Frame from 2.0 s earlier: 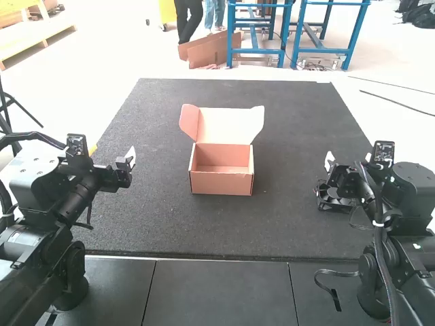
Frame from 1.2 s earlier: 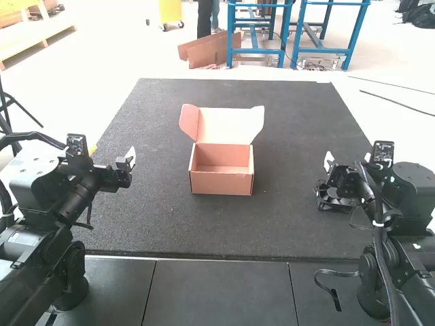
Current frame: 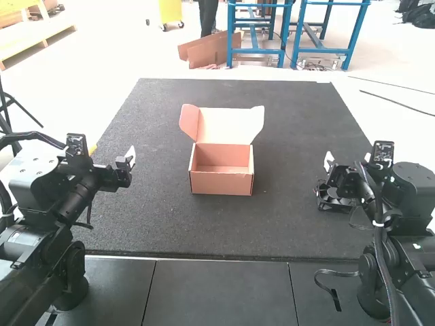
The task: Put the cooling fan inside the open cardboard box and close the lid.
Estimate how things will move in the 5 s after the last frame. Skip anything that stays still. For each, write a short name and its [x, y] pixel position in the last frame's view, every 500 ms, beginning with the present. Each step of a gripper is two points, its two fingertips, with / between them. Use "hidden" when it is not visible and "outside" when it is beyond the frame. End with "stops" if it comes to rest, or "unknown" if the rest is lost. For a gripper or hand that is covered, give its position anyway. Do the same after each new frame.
robot's left gripper: [97, 149]/[133, 151] [97, 148]/[132, 150] [86, 126]/[124, 128] [76, 95]/[117, 95] [81, 86]/[122, 86] [80, 108]/[121, 110] [77, 109]/[118, 110] [77, 106]/[118, 108] [78, 106]/[119, 108] [79, 102]/[119, 103] [80, 102]/[120, 104]
robot's right gripper: [329, 158]/[365, 158] [329, 158]/[365, 157] [338, 137]/[377, 137] [350, 102]/[393, 103] [341, 94]/[380, 96] [353, 121]/[392, 124] [362, 166]/[399, 169] [355, 183]/[390, 185] [351, 186]/[384, 190] [350, 190]/[382, 194] [354, 199]/[373, 201]

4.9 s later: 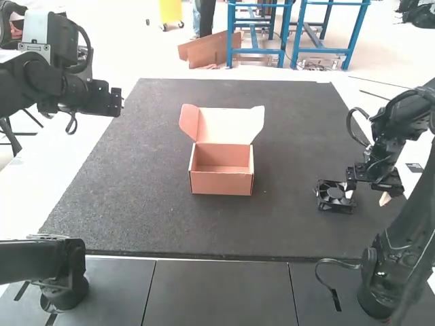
black cooling fan: [335, 196] [308, 168] [281, 139] [254, 110] [232, 131] [222, 148] [224, 170] stops
robot's left gripper: [80, 102]/[120, 104] [80, 102]/[120, 104] [82, 105]/[122, 107] [84, 111]/[123, 114] [84, 112]/[123, 115] [84, 112]/[123, 115] [83, 105]/[122, 108] [92, 100]/[130, 102] [123, 109]/[157, 114] [137, 107]/[167, 111] [146, 108]/[175, 112]
robot's right gripper: [349, 197]/[379, 201] [359, 189]/[359, 189] [355, 113]/[355, 113] [275, 113]/[275, 113] [244, 139]/[244, 139] [237, 147]/[237, 147] [232, 155]/[245, 157] [215, 115]/[243, 123] [233, 99]/[261, 102] [243, 97]/[270, 97] [245, 94]/[271, 95]

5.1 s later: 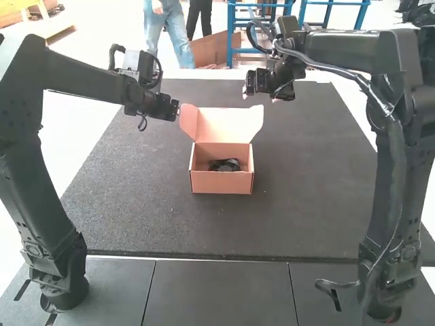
robot's left gripper: [147, 107]/[176, 111] [159, 108]/[186, 111] [164, 108]/[191, 111] [164, 108]/[191, 111] [164, 108]/[191, 111] [164, 108]/[191, 111] [170, 112]/[196, 115] [169, 117]/[195, 120] [167, 119]/[193, 122] [170, 126]/[196, 130] [170, 138]/[196, 146]
robot's right gripper: [246, 96]/[272, 98] [247, 98]/[269, 100] [251, 110]/[263, 112] [253, 106]/[259, 107] [255, 108]/[259, 109] [257, 109]/[257, 109] [254, 113]/[254, 113] [248, 120]/[248, 120] [247, 130]/[247, 130] [251, 143]/[251, 143] [254, 148]/[254, 148]

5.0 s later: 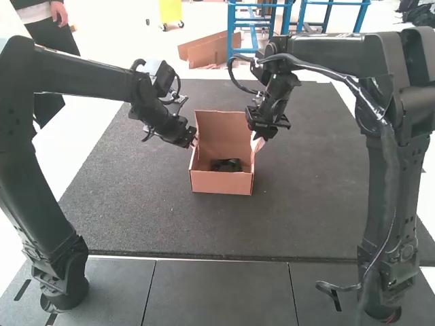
cardboard box with hinged lid: [222, 152] [222, 155] [222, 157] [222, 157] [222, 162] [222, 168] stops
robot's left gripper: [170, 138]/[196, 146] [150, 131]/[177, 143] [150, 79]/[181, 90] [185, 90]/[214, 101] [192, 121]/[219, 132] [203, 155]/[229, 167] [192, 106]/[221, 112] [159, 74]/[192, 77] [125, 86]/[161, 89] [112, 117]/[148, 121] [116, 137]/[150, 143]
robot's right gripper: [254, 148]/[254, 148] [250, 158]/[251, 158] [232, 134]/[261, 137] [269, 72]/[300, 75] [282, 79]/[314, 81] [283, 87]/[314, 89] [293, 89]/[324, 92] [299, 93]/[331, 91] [318, 85]/[355, 82] [316, 117]/[351, 114] [317, 143]/[353, 138]

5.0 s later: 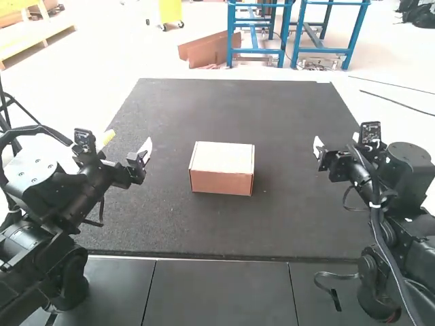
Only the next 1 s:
robot's left gripper: [116, 137]/[150, 143] [95, 147]/[130, 145] [80, 149]/[117, 144]
robot's right gripper: [317, 143]/[353, 138] [323, 156]/[360, 151] [337, 158]/[375, 157]

